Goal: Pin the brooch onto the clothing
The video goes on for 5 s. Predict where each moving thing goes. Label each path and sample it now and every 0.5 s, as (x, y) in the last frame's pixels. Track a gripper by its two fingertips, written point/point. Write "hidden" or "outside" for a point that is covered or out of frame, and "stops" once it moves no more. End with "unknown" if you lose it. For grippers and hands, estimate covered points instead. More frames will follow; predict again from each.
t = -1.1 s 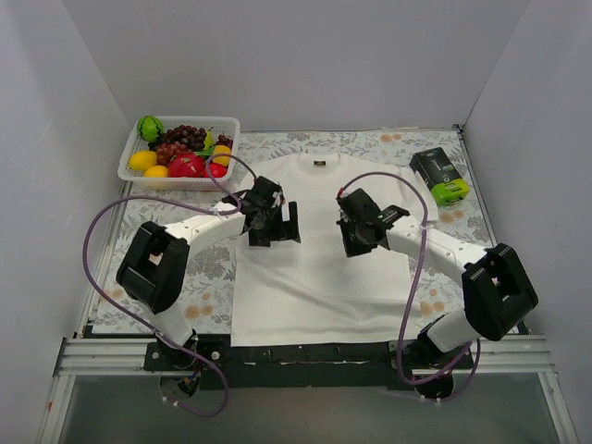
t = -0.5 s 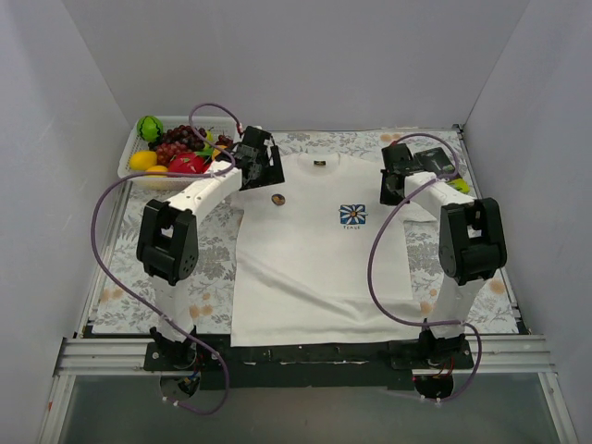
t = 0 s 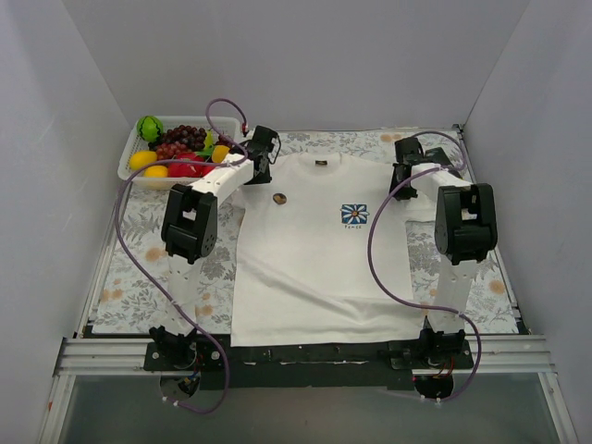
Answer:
robot's left gripper: (250, 182)/(258, 181) (243, 185)/(251, 185) (232, 203)/(240, 203) (230, 191)/(251, 189) (218, 199)/(241, 190) (260, 163)/(261, 163) (277, 180)/(278, 180) (274, 168)/(275, 168) (273, 159)/(277, 158) (271, 155)/(293, 147) (258, 132)/(282, 126)
robot's right gripper: (400, 198)/(400, 198) (407, 198)/(407, 198) (410, 198)/(410, 198) (408, 199)/(408, 199) (376, 189)/(376, 189) (346, 176)/(346, 176) (357, 174)/(357, 174) (355, 167)/(355, 167) (356, 162)/(356, 162) (359, 157)/(359, 157) (369, 149)/(393, 150)

